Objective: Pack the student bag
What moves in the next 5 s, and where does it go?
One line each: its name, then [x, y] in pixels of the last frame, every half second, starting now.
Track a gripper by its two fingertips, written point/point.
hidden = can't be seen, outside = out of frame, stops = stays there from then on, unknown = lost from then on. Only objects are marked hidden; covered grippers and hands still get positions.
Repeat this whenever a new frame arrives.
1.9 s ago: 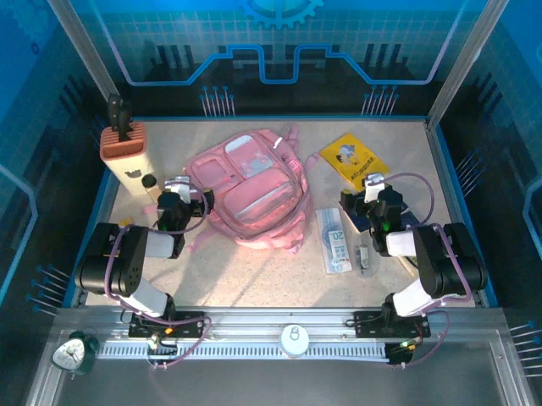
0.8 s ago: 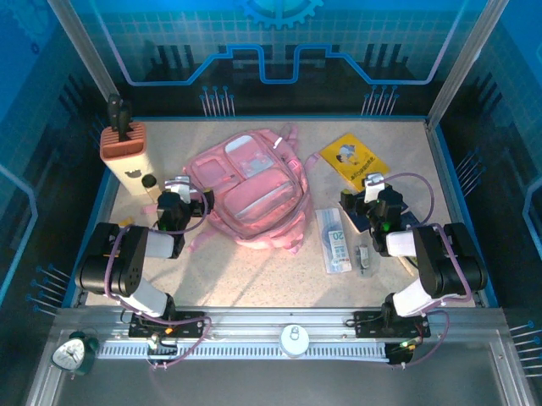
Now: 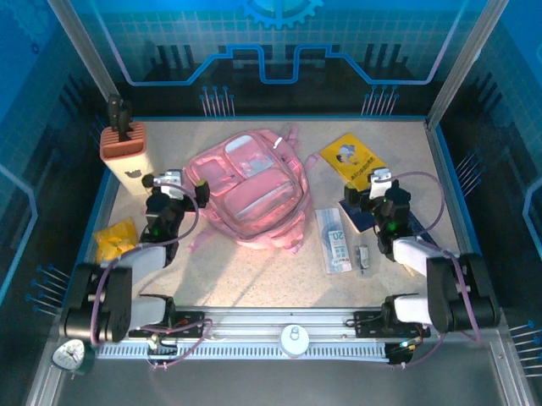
pink backpack: [251, 187] [251, 187] [250, 187] [247, 187] [251, 184] [259, 179] [258, 177] [259, 176] [259, 174] [258, 172] [271, 164]
robot's left gripper: [172, 179]/[202, 180] [163, 178]/[190, 170] [206, 205]/[227, 191] [231, 240]/[254, 225] [233, 237]/[256, 222] [218, 208]/[240, 193] [211, 204]/[233, 189] [237, 225]/[261, 213] [263, 241]/[286, 233] [261, 232]/[284, 225] [228, 213]/[249, 203]
robot's right gripper: [351, 184]/[380, 179] [374, 174]/[400, 184] [315, 194]/[340, 199] [293, 197]/[310, 199] [300, 201]/[301, 201] [282, 216]/[283, 216] [267, 224]/[287, 221] [301, 197]/[327, 201] [310, 171]/[326, 179] [310, 167]/[312, 168] [308, 168]/[308, 168]

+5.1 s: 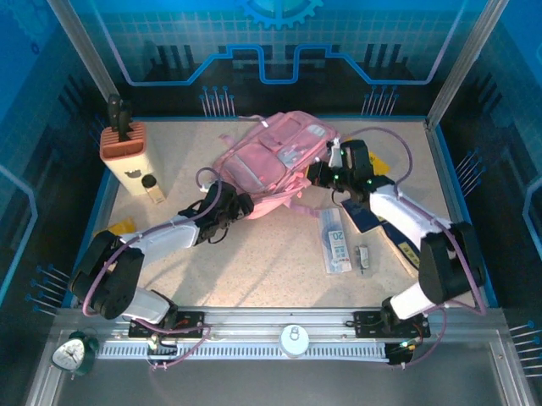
pink backpack: [274, 162] [283, 173] [277, 175] [276, 175] [275, 175] [275, 176] [275, 175] [275, 172] [272, 169] [265, 172] [263, 174]
robot's left gripper: [226, 211]/[246, 202] [220, 202]/[241, 195] [256, 221]/[272, 220] [290, 226]/[304, 229] [294, 218]/[308, 220] [300, 215]/[302, 216] [293, 217]/[294, 217] [272, 218]/[273, 218] [271, 222]/[271, 222] [281, 224]/[281, 224] [284, 225]/[284, 225]
robot's right gripper: [308, 172]/[308, 172] [314, 199]/[315, 200] [312, 200]/[312, 200] [312, 201]/[312, 201] [313, 200]/[313, 200] [313, 199]/[313, 199] [312, 198]/[312, 198] [315, 193]/[316, 193] [317, 168]/[317, 168] [310, 180]/[325, 189] [291, 206]/[299, 211]

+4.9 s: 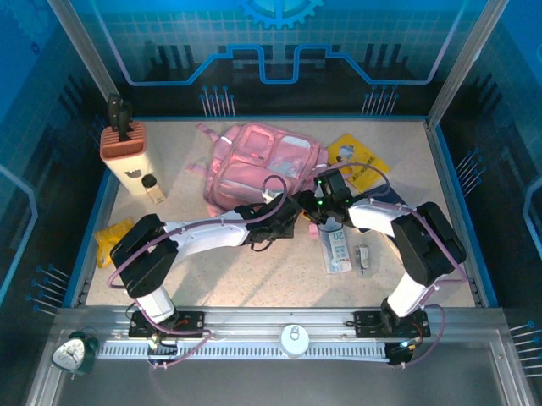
robot's left gripper: [284, 225]/[284, 225] [259, 223]/[259, 223] [262, 226]/[263, 226] [269, 223]/[269, 223] [266, 223]/[266, 223] [255, 221]/[255, 221] [249, 219]/[249, 219] [254, 222]/[255, 222] [253, 220]/[257, 220] [253, 212]/[253, 212] [252, 215]/[252, 215]
robot's right gripper: [290, 205]/[301, 212] [300, 197]/[301, 197] [300, 174]/[309, 178] [284, 198]/[304, 205] [285, 207]/[293, 210] [293, 203]/[293, 203] [305, 186]/[306, 186] [298, 187]/[306, 190] [286, 196]/[297, 199] [282, 201]/[297, 206] [276, 200]/[293, 206]

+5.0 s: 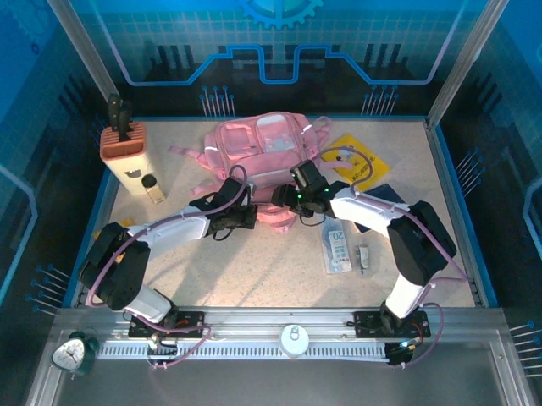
pink backpack: [262, 167] [261, 167] [259, 167] [258, 173] [252, 181] stops
robot's left gripper: [252, 215]/[252, 215] [245, 216]/[245, 216] [217, 207]/[217, 207] [209, 190]/[210, 190] [198, 184]/[210, 180] [241, 202]/[253, 199] [287, 212]/[300, 210] [293, 209]/[306, 207] [289, 205]/[303, 203] [286, 203]/[299, 200] [292, 207]/[305, 203]
robot's right gripper: [277, 200]/[293, 206] [285, 202]/[285, 202] [299, 196]/[299, 196] [290, 207]/[291, 207] [254, 221]/[266, 221] [318, 176]/[339, 183] [345, 160]/[364, 171] [344, 166]/[361, 178] [333, 174]/[350, 186] [315, 182]/[332, 194] [336, 173]/[354, 185]

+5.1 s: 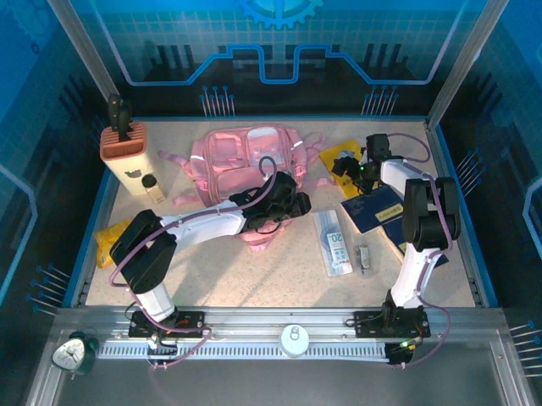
yellow book: [351, 168] [328, 184] [329, 184] [329, 184] [329, 184] [328, 182] [327, 180] [330, 174] [335, 167] [308, 162] [288, 183]
dark blue notebook: [375, 208] [375, 219] stops
dark blue notebook: [412, 244] [418, 255] stops
small gray stationery item in clear case: [363, 258] [367, 273] stops
robot's left gripper: [292, 207]/[306, 203] [275, 214]/[289, 210] [302, 203]/[314, 199] [310, 203]/[322, 201] [310, 204]/[321, 201] [310, 204]/[320, 201] [309, 204]/[320, 201] [309, 204]/[320, 201] [287, 190]/[302, 184] [258, 188]/[270, 177] [265, 181]/[272, 172]
robot's right gripper: [335, 173]/[353, 186] [296, 192]/[315, 202] [341, 182]/[355, 191] [340, 191]/[352, 198] [335, 192]/[347, 198] [337, 188]/[344, 191] [339, 187]/[343, 189] [341, 187]/[341, 188] [347, 167]/[347, 167] [325, 168]/[326, 168] [305, 185]/[305, 185]

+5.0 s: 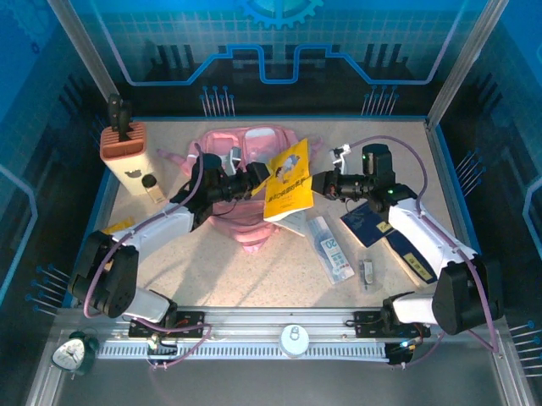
yellow book: [288, 183] [280, 181] [278, 181] [280, 176] [282, 166] [277, 165] [277, 170] [306, 182] [323, 204] stops
robot's left gripper: [265, 181]/[272, 172] [255, 186]/[265, 175] [258, 178]/[260, 176] [261, 170]/[262, 169] [264, 155]/[265, 154] [257, 160]/[258, 158] [257, 165]/[258, 163] [244, 188]/[256, 185] [240, 209]/[259, 218] [249, 201]/[265, 215] [254, 190]/[266, 203]
robot's right gripper: [305, 184]/[305, 185] [299, 184]/[299, 184] [298, 185]/[298, 185] [296, 189]/[307, 199] [287, 188]/[297, 200] [296, 182]/[301, 189] [298, 190]/[298, 192] [319, 195]/[321, 196] [337, 216]/[339, 217] stops

